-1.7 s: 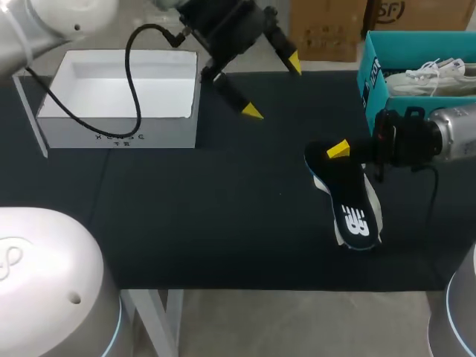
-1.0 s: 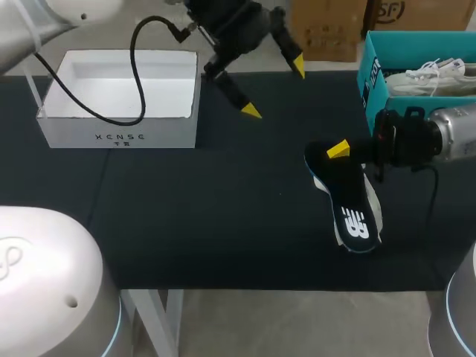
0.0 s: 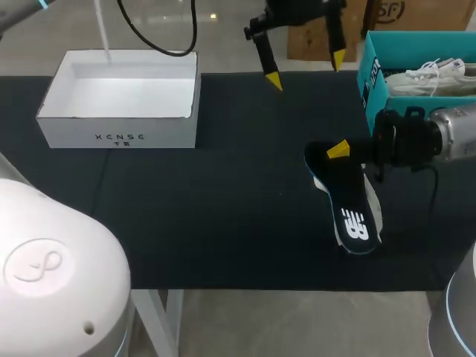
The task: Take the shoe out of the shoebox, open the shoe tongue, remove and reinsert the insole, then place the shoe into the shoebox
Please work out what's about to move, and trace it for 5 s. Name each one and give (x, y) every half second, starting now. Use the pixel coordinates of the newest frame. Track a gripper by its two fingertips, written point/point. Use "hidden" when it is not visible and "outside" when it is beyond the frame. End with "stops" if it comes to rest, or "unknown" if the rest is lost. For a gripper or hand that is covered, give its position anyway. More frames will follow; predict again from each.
black insole with white logo: (344, 196) (355, 183) (368, 170) (370, 167) stops
robot's left gripper: (331, 71)/(282, 87) (333, 71)/(284, 85) (334, 71)/(284, 85) (336, 67)/(286, 82) (360, 56)/(311, 77) (354, 61)/(306, 85) (352, 70)/(306, 97) (322, 97)/(287, 128) (312, 117)/(290, 150) (346, 125)/(328, 160) (372, 131)/(356, 168)
robot's right gripper: (328, 156)/(328, 158) (333, 150)/(333, 152) (356, 127)/(356, 129) stops

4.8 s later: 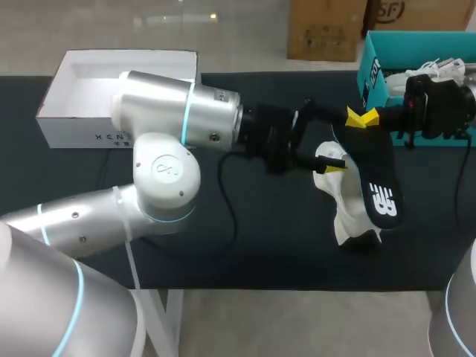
black insole with white logo: (370, 167) (370, 167) (370, 167) (370, 167) (366, 168) (362, 169) (356, 170) (351, 172) (350, 175) stops
robot's left gripper: (362, 128)/(345, 165) (380, 134)/(367, 166) (375, 139)/(368, 157) (362, 145)/(357, 159) (366, 148)/(363, 155) (363, 150)/(363, 152) (351, 155)/(350, 157) (346, 156)/(345, 157) (346, 159)/(345, 161) (345, 161)/(345, 163) (342, 159)/(341, 161)
robot's right gripper: (357, 126)/(357, 128) (357, 126)/(357, 128) (357, 126)/(357, 128) (357, 126)/(357, 128) (357, 126)/(357, 128) (357, 121)/(357, 131) (428, 120)/(431, 151) (455, 128)/(457, 159) outside outside outside

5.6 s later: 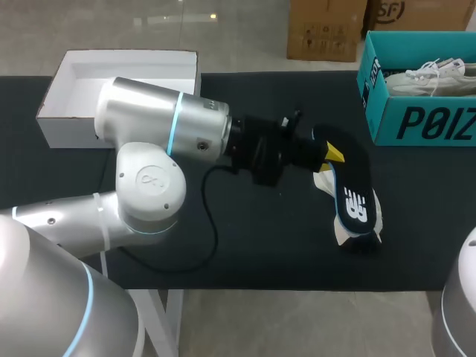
black insole with white logo: (346, 178) (346, 178) (346, 178) (345, 189) (363, 195) (369, 208) (363, 213) (362, 212) (365, 213) (366, 211) (367, 209)
robot's left gripper: (342, 161)/(341, 163) (341, 161)/(340, 163) (341, 161)/(340, 163) (342, 174)/(341, 176) (360, 189)/(359, 191) (370, 201)/(369, 203) (359, 207)/(358, 209) (357, 204)/(356, 206) (361, 207)/(360, 209) (359, 205)/(359, 206) (368, 204)/(367, 206)

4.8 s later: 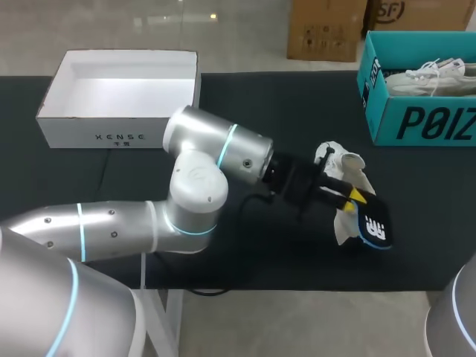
black insole with white logo: (366, 210) (365, 207) (358, 203) (357, 201) (356, 199) (349, 199) (353, 199) (359, 196) (361, 197) (353, 194) (350, 196)
robot's left gripper: (365, 205)/(364, 207) (367, 201)/(367, 203) (358, 198)/(357, 200) (354, 195)/(353, 197) (352, 192)/(351, 194) (350, 192)/(348, 195) (356, 189)/(351, 198) (357, 193)/(356, 195) (361, 194)/(360, 196) (346, 188)/(346, 190) (356, 182)/(352, 194)

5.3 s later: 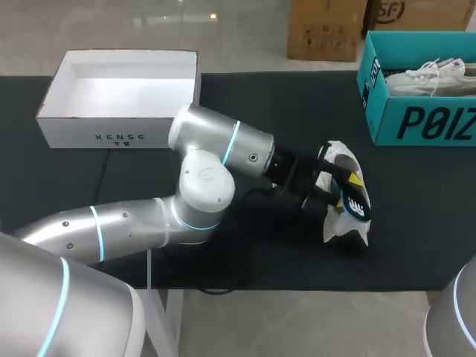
black insole with white logo: (350, 197) (347, 193) (343, 188) (351, 191) (358, 193) (359, 192) (363, 193) (361, 198) (350, 206) (349, 212) (350, 219)
robot's left gripper: (362, 187)/(354, 204) (360, 199)/(360, 201) (348, 181)/(347, 183) (362, 191)/(361, 192) (369, 192)/(368, 194) (371, 189)/(371, 191) (380, 188)/(379, 191) (374, 194)/(373, 196) (358, 204)/(358, 206) (357, 211)/(356, 212) (358, 222)/(357, 224)

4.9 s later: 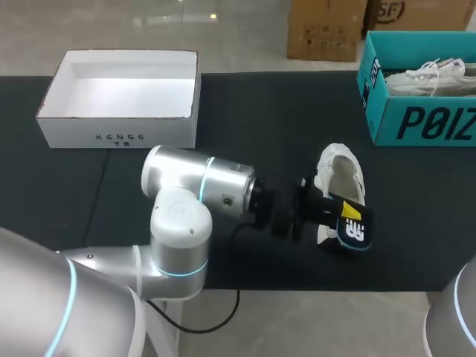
robot's left gripper: (360, 220)/(359, 222) (351, 224)/(350, 226) (353, 226)/(352, 228) (346, 225)/(345, 226) (347, 218)/(343, 226) (345, 201)/(329, 234) (325, 196)/(316, 215) (330, 197)/(318, 217) (334, 196)/(323, 213) (339, 199)/(328, 215) (339, 198)/(331, 210)

